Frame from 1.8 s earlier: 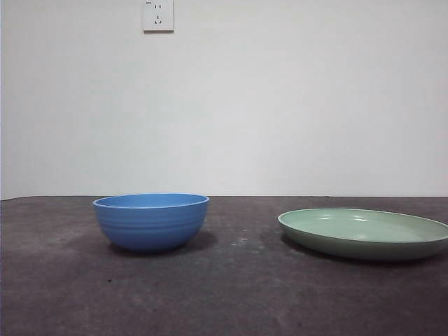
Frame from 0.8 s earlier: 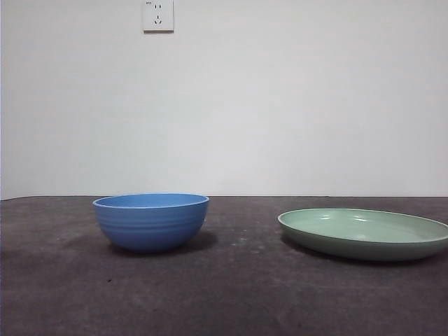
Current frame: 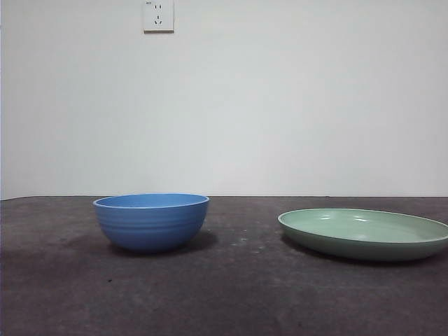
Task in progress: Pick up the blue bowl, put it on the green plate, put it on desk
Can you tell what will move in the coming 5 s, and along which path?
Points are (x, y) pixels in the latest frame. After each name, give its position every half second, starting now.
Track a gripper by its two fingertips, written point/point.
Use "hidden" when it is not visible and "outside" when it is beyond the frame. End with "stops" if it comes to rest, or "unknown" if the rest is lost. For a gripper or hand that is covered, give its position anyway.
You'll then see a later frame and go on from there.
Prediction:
blue bowl: (150, 223) (150, 223) (150, 223) (150, 223) (150, 223) (150, 223) (150, 223) (154, 211) (190, 135) (264, 92) (322, 143)
left gripper: outside outside (31, 5)/(78, 0) (43, 57)/(92, 28) (74, 134)/(124, 118) (87, 197)/(134, 188) (93, 218)/(126, 212) (108, 203)/(116, 201) (143, 130)/(150, 127) (215, 96)/(223, 92) (271, 145)/(278, 142)

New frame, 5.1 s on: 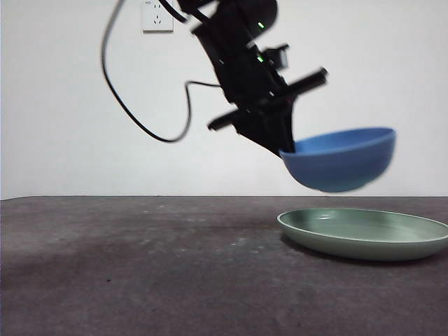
blue bowl: (338, 160) (350, 199) (352, 211) (357, 215) stops
left gripper: (286, 160)/(294, 158) (298, 194)/(305, 193) (298, 209)/(306, 207) (292, 208)/(314, 205) (290, 177)/(317, 171) (260, 72)/(286, 60) (237, 10)/(260, 0) outside (100, 29)/(107, 0) (105, 29)/(112, 0) (108, 29)/(115, 0)

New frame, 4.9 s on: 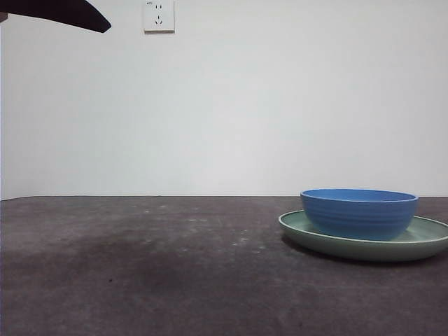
blue bowl: (358, 217) (358, 217) (358, 217) (358, 217) (358, 216) (336, 149) (260, 176) (216, 202) (219, 218) stops
green plate: (365, 234) (365, 234) (365, 234) (365, 234) (364, 234) (341, 167) (264, 197) (219, 224) (222, 238) stops
right gripper: outside outside (430, 192)/(447, 204) (425, 224)/(447, 235) (428, 230)/(439, 236) (405, 164)/(412, 168) (332, 191)/(339, 194) (288, 214)/(297, 217) (287, 218)/(311, 230) (311, 104)/(345, 124) (360, 26)/(392, 62)

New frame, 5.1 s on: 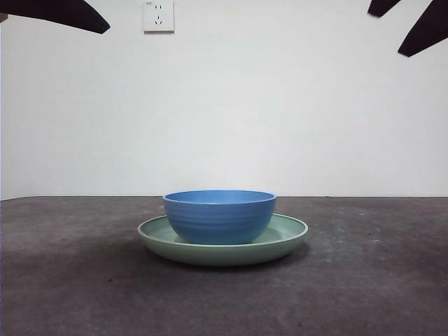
left gripper: (107, 29)/(115, 0) (107, 29)/(115, 0) (111, 15)/(116, 0) (112, 11)/(117, 2) (112, 10)/(117, 2) outside outside outside outside outside outside
right gripper: (371, 15)/(402, 54) (371, 3)/(396, 45) (380, 20)/(388, 31) (375, 20)/(382, 26) stops

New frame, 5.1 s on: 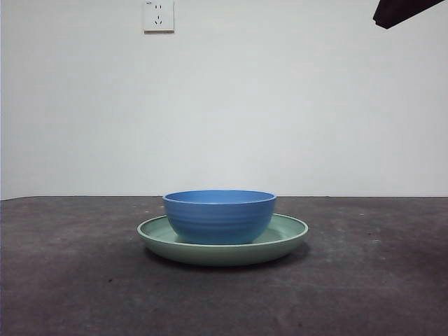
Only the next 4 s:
right gripper: (375, 20)/(382, 26) (372, 1)/(378, 8) outside outside outside outside outside outside outside

